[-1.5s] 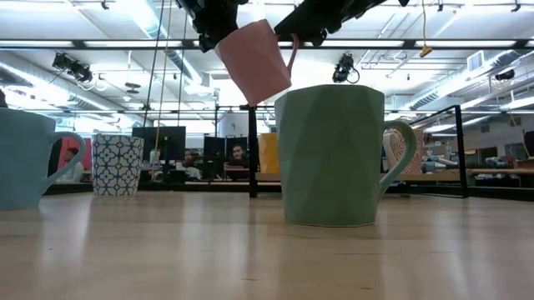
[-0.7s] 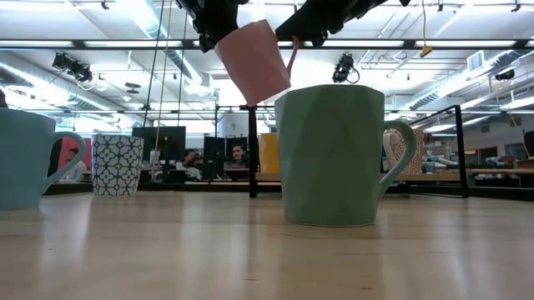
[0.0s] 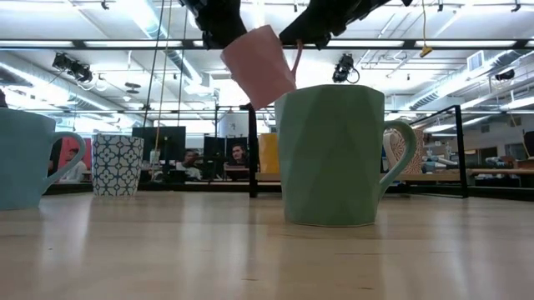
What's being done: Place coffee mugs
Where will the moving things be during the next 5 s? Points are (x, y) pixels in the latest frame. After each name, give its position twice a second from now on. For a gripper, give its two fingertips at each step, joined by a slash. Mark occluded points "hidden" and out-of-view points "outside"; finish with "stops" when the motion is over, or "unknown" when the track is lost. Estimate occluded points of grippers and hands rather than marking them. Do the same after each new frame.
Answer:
pink mug: (262, 67) (294, 75) (326, 84) (335, 104) hidden hidden hidden hidden hidden hidden hidden
robot's left gripper: (250, 59)/(252, 54) (263, 47)/(266, 40) stops
robot's right gripper: (281, 38)/(280, 41) (319, 25)/(318, 28) (348, 45)/(349, 47) (343, 83)/(346, 84) (337, 112)/(341, 112) (332, 128)/(336, 128) (331, 134)/(335, 134) (331, 136)/(337, 136) (328, 136)/(337, 136) (319, 127)/(332, 127) (316, 99)/(328, 101)

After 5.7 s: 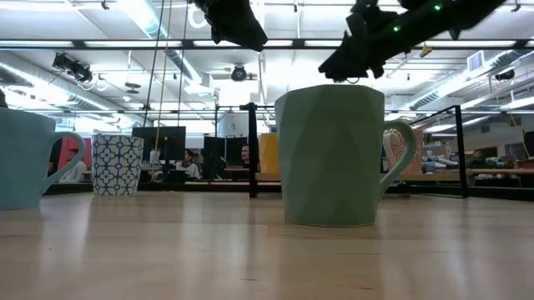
robot's left gripper: (261, 50)/(264, 43) (261, 50)/(264, 43) (261, 50)/(264, 43) (261, 50)/(264, 44) (261, 50)/(264, 44) (259, 53)/(262, 45) (219, 63)/(221, 60) (170, 98)/(169, 97) (141, 136)/(131, 136) (143, 142)/(135, 143) (142, 147)/(135, 148)
robot's right gripper: (319, 71)/(325, 77) (314, 118)/(318, 119) (311, 131)/(317, 131) (311, 136)/(317, 135) (307, 133)/(313, 133) (305, 88)/(309, 91) (312, 69)/(314, 74) (309, 71)/(310, 76) stops

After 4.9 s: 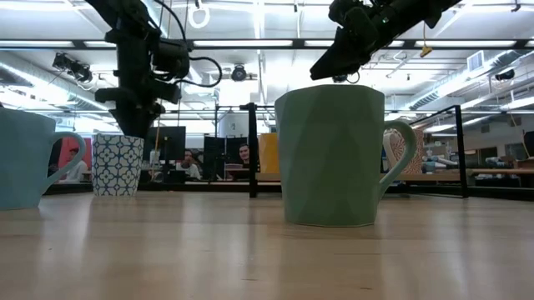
blue and white patterned mug: (117, 165) (137, 159) (157, 154) (194, 142) (248, 138) (264, 150) (263, 158) (268, 161) stops
robot's left gripper: (143, 145)/(136, 145) (140, 150)/(139, 150) (147, 144)/(149, 143) (179, 134)/(182, 132) (237, 128)/(240, 125) (229, 153)/(232, 151) (228, 154)/(233, 151) (234, 151)/(244, 144) (239, 148)/(255, 137) (236, 121)/(248, 110) (222, 112)/(228, 105)
robot's right gripper: (311, 72)/(311, 78) (311, 73)/(312, 78) (311, 73)/(312, 78) (310, 71)/(311, 78) (309, 69)/(311, 77) (308, 68)/(310, 76) (308, 68)/(310, 76) (308, 68)/(310, 76) (308, 68)/(310, 76) (311, 67)/(310, 76) (309, 36)/(301, 47)

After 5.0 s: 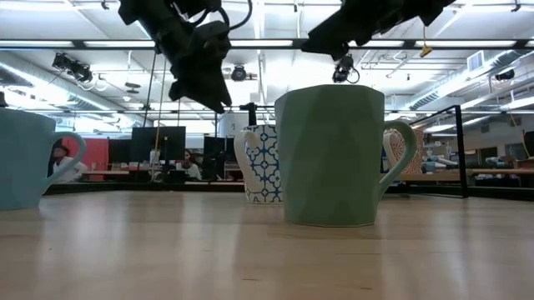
blue and white patterned mug: (270, 163) (270, 163) (270, 163) (274, 163) (278, 163) (327, 152) (375, 141) (405, 136) (407, 140) (409, 144) (412, 147)
robot's right gripper: (309, 36)/(301, 47) (291, 91)/(281, 96) (289, 130)/(278, 132) (287, 135)/(281, 136) (286, 137)/(284, 137) (328, 117)/(327, 117) (393, 105)/(391, 105) (414, 115)/(412, 115) (416, 127)/(414, 127) stops

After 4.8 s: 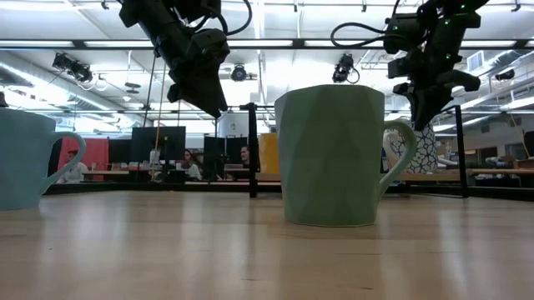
robot's left gripper: (218, 116)/(224, 110) (218, 116)/(224, 110) (218, 116)/(224, 110) (218, 116)/(224, 110) (218, 116)/(224, 110) (218, 116)/(224, 110) (218, 116)/(224, 110) (218, 116)/(224, 110) (171, 94)/(175, 82) (72, 95)/(73, 89) (43, 92)/(34, 86)
robot's right gripper: (417, 130)/(414, 130) (419, 131)/(413, 130) (420, 131)/(414, 130) (422, 132)/(416, 130) (420, 131)/(413, 128) (422, 129)/(415, 126) (420, 117)/(412, 114) (373, 78)/(367, 78) (358, 56)/(351, 59) (349, 61)/(342, 64) (350, 63)/(343, 66)

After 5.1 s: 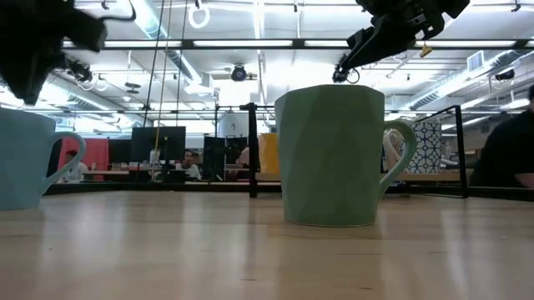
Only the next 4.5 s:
light blue mug: (20, 159) (20, 159) (23, 157) (104, 143) (186, 128) (223, 133) (231, 150) (238, 164) (240, 165) (243, 166)
robot's left gripper: (31, 103)/(22, 98) (8, 140)/outside (18, 146)/(13, 144) (107, 132)/(106, 131) (198, 110)/(196, 109) (240, 128)/(239, 127) (235, 146)/(234, 146) (244, 144)/(242, 144) (259, 137)/(257, 138) (244, 91)/(241, 89)
robot's right gripper: (350, 63)/(343, 66) (350, 63)/(343, 66) (350, 63)/(343, 66) (349, 63)/(342, 66) (346, 60)/(340, 64) (345, 59)/(338, 62) (344, 58)/(338, 62) (344, 58)/(338, 62) (345, 56)/(339, 61) (332, 44)/(325, 50)

